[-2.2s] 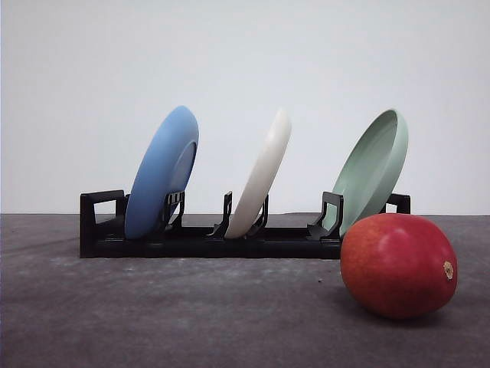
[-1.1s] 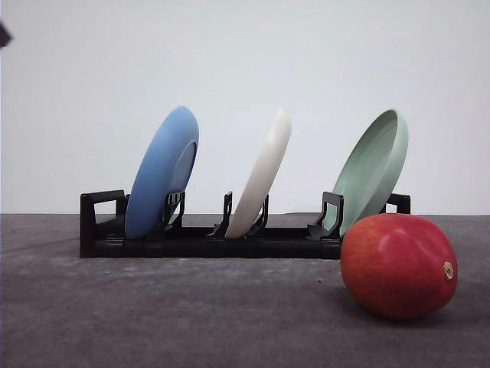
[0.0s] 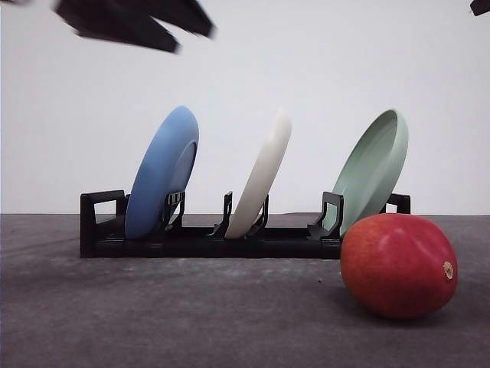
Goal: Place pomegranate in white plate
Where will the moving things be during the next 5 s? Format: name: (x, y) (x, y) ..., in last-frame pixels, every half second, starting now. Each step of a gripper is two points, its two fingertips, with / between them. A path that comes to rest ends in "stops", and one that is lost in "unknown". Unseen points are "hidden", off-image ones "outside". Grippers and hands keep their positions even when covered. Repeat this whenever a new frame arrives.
white plate: (260, 173) (260, 173) (260, 173) (257, 169) (258, 138) (238, 101) (182, 103) (180, 177) (190, 262) (188, 291) (188, 291)
robot's left gripper: (186, 45)/(207, 34) (264, 126)/(291, 127) (279, 152)/(298, 154) (289, 154)/(290, 154) (284, 98)/(285, 98) (271, 43)/(271, 42) (214, 48)/(215, 48) (211, 179)/(211, 179) (203, 268)/(202, 286) (169, 269)/(171, 305) (138, 94)/(167, 78)

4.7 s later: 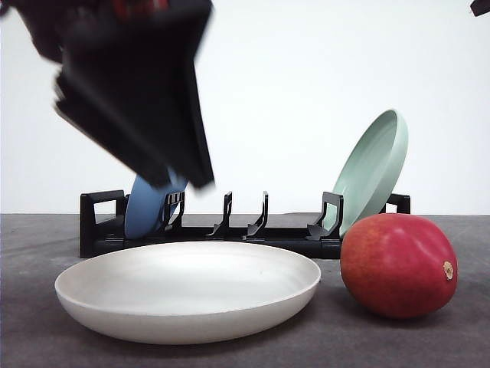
red pomegranate: (399, 265) (399, 265) (399, 265) (399, 265) (400, 263) (409, 244) (309, 217) (220, 240) (203, 249) (202, 251) (201, 254)
robot's left gripper: (176, 191)/(198, 189) (98, 62)/(128, 47) (18, 68)/(52, 57) (18, 68)/(52, 57) (15, 71)/(50, 61) (15, 71)/(50, 61) (15, 71)/(50, 61) (15, 71)/(50, 61) (15, 71)/(50, 61) (15, 71)/(50, 61) (11, 77)/(46, 66)
robot's right gripper: (474, 4)/outside (476, 8)/outside (451, 50)/(480, 80) (368, 155)/(422, 176) (344, 249)/(410, 259) (363, 274)/(420, 282) (274, 194)/(324, 205) (163, 246)/(218, 254) (151, 260)/(223, 268) (157, 142)/(222, 162) (293, 107)/(344, 138)

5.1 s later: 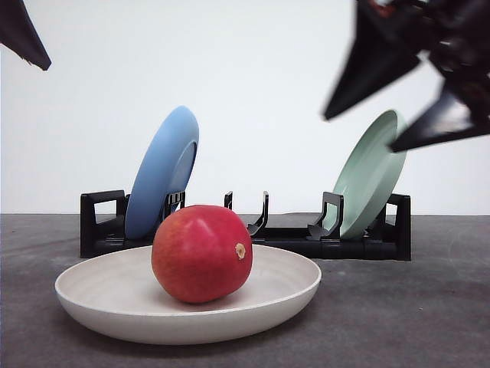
robot's left gripper: (9, 79)/(44, 68) (21, 78)/(24, 77) (22, 78)/(24, 77) outside outside outside outside stops
robot's right gripper: (324, 115)/(374, 145) (415, 159)/(416, 159) (413, 152)/(415, 153) (413, 152)/(415, 153) (413, 152)/(415, 153) (413, 153)/(415, 153) (414, 153)/(416, 153) (422, 153)/(424, 153) outside outside outside

